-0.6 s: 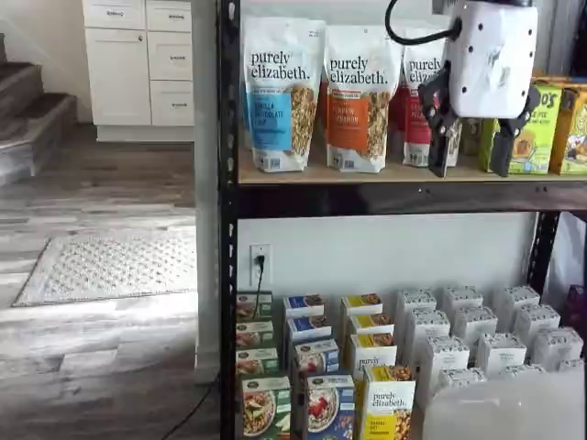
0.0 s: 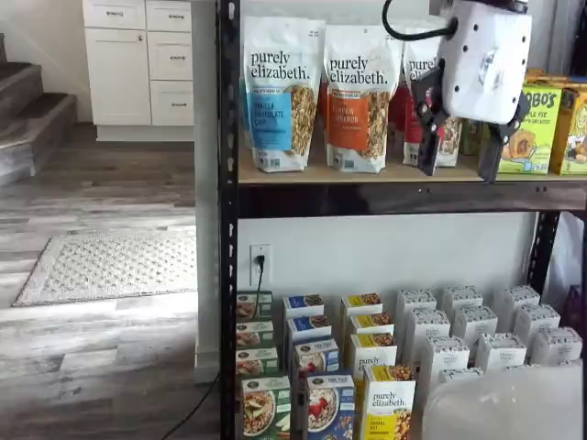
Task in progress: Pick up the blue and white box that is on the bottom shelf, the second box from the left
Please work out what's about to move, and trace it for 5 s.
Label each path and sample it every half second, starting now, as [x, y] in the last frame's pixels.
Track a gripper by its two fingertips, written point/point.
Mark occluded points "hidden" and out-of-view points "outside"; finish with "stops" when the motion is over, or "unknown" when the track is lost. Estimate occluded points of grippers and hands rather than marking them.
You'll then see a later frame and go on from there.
robot gripper: [427, 175]/[487, 181] [417, 200]/[474, 204] [406, 225]/[461, 226] [389, 259]/[442, 257] [373, 281]/[424, 278] [363, 295]/[413, 292] [355, 306]/[404, 303] [346, 313]/[394, 311] [342, 325]/[388, 323] [339, 337]/[383, 336] [334, 350]/[377, 348]

